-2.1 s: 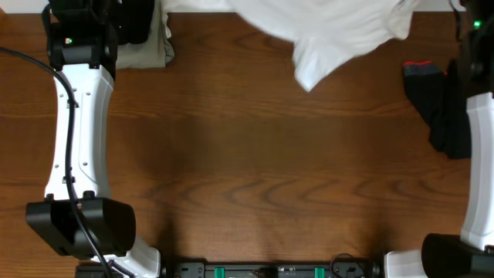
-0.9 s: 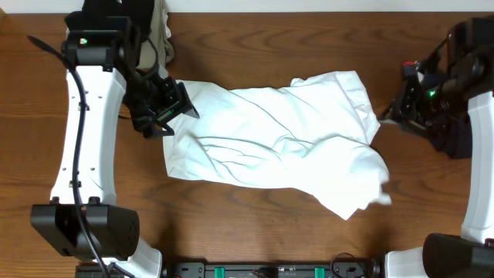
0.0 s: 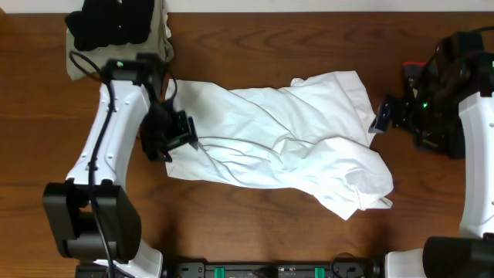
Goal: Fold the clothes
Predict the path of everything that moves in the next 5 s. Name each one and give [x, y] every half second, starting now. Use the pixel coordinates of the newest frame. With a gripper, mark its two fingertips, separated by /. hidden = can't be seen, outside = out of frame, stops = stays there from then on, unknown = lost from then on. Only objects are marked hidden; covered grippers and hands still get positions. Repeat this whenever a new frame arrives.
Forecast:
white t-shirt: [283, 140] [283, 140] [283, 140] [283, 140] [283, 140] [283, 140] [283, 140] [283, 140] [283, 141] [282, 144] [279, 150]
robot's left gripper: [173, 159]/[197, 149] [179, 178]/[201, 165] [181, 173]/[202, 160] [183, 174]/[202, 161] [184, 173]/[201, 161] [184, 173]/[201, 161] [184, 173]/[201, 161] [185, 172]/[201, 162] [189, 171]/[196, 166] [190, 184]/[191, 183] [184, 199]/[185, 199]
robot's right gripper: [371, 131]/[412, 148] [359, 164]/[397, 181] [338, 198]/[374, 219] [329, 206]/[363, 229] [328, 205]/[358, 229] [333, 202]/[360, 227] [337, 205]/[360, 226] [341, 207]/[354, 220] [346, 212]/[346, 212] [355, 225]/[355, 225] [364, 219]/[364, 219]

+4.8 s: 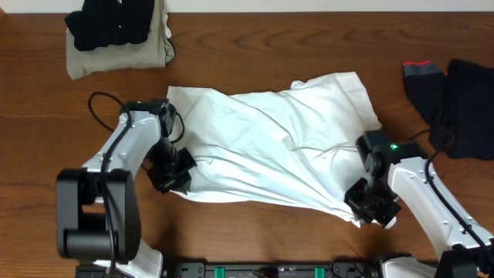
white t-shirt: [280, 148] [277, 154] [274, 157] [270, 159] [270, 159] [270, 159] [270, 159] [270, 159] [271, 160] [270, 169] [271, 166]
robot's left gripper: [187, 193]/[188, 193] [182, 199]/[183, 199] [180, 205]/[183, 203] [171, 196]/[193, 182] [177, 230]/[196, 214] [176, 223]/[193, 210] [171, 232]/[193, 215] [179, 227]/[195, 211] [195, 225]/[196, 224] [189, 250]/[190, 249] [185, 230]/[186, 230]
robot's right gripper: [361, 221]/[361, 221] [366, 216]/[366, 216] [368, 215]/[368, 215] [368, 213]/[368, 213] [367, 208]/[367, 208] [366, 207]/[366, 207] [365, 205]/[366, 205] [365, 204]/[366, 205] [368, 205]/[368, 205] [378, 197]/[379, 198] [364, 168]/[366, 170]

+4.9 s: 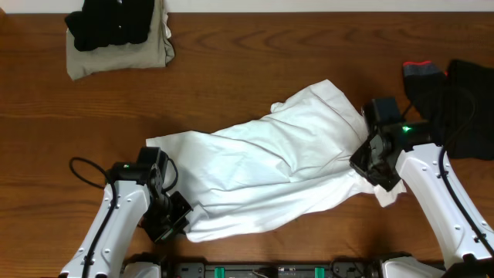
robot's left gripper: [187, 234]/[188, 233] [178, 227]/[178, 227] [168, 227]/[175, 221] [149, 225]/[164, 208] [149, 214]/[162, 201] [176, 221]/[177, 220] [188, 221]/[188, 220] [192, 224]/[193, 224] [194, 218]/[195, 217] [181, 212]/[182, 212] [175, 211]/[176, 210]
robot's right gripper: [367, 174]/[368, 175] [358, 140]/[359, 141] [351, 138]/[360, 145] [345, 138]/[363, 148] [348, 173]/[368, 181] [339, 198]/[339, 198] [339, 196]/[341, 198] [337, 190]/[338, 191] [334, 173]/[337, 175] [348, 161]/[354, 166] [382, 120]/[394, 130]

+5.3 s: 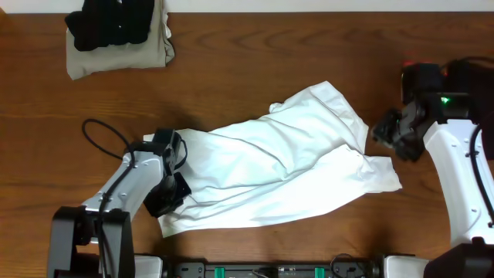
robot's left gripper: [172, 210]/[172, 210] [169, 210]/[170, 209] [169, 210]/[170, 209] [169, 210]/[170, 209] [169, 211]/[169, 211] [174, 203]/[174, 203] [215, 208]/[222, 206] [213, 197]/[245, 185] [208, 191]/[239, 178] [207, 186]/[236, 173] [211, 171]/[237, 161]
robot's right gripper: [378, 143]/[390, 152] [362, 183]/[374, 191] [363, 174]/[376, 184] [364, 144]/[378, 155] [403, 138]/[426, 154] [350, 128]/[377, 137] [338, 147]/[349, 151] [336, 136]/[344, 138] [330, 113]/[339, 116] [329, 112]/[334, 113] [326, 122]/[334, 123]

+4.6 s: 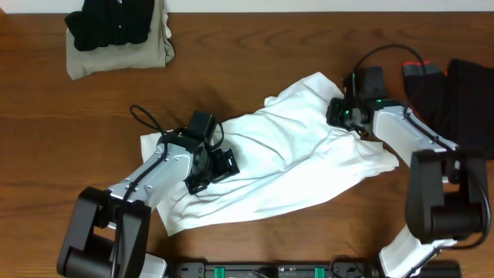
white t-shirt: [266, 160] [272, 154] [284, 150] [295, 149] stops
robot's left gripper: [207, 185]/[236, 171] [211, 169]/[237, 159] [199, 156]/[225, 145] [198, 135]/[224, 127] [194, 123]/[222, 115] [188, 158]/[219, 150] [210, 170]/[243, 168] stops
robot's right gripper: [327, 117]/[333, 118] [330, 123]/[338, 124] [356, 128]/[362, 129] [369, 133]/[377, 137] [383, 123]/[402, 135] [394, 132]/[424, 148] [382, 169]/[417, 197] [380, 175]/[407, 202] [378, 173]/[401, 196] [377, 178]/[388, 188] [380, 173]/[380, 173]

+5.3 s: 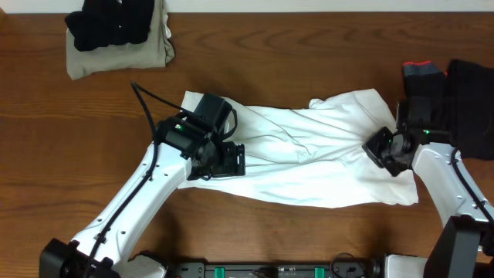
robot's left gripper: [210, 170]/[243, 168] [210, 170]/[243, 168] [209, 171]/[242, 168] [212, 181]/[246, 179] [177, 181]/[207, 163] [187, 189]/[207, 163] [197, 197]/[211, 174] [202, 186]/[214, 169] [207, 182]/[210, 177] [214, 175]/[214, 174] [193, 171]/[194, 169]
robot's right gripper: [370, 153]/[370, 153] [360, 133]/[361, 134] [361, 125]/[362, 125] [339, 141]/[362, 157] [279, 163]/[310, 158] [288, 157]/[325, 154] [308, 158]/[345, 160] [309, 161]/[346, 162] [309, 161]/[347, 163] [308, 160]/[346, 162] [309, 160]/[340, 162]

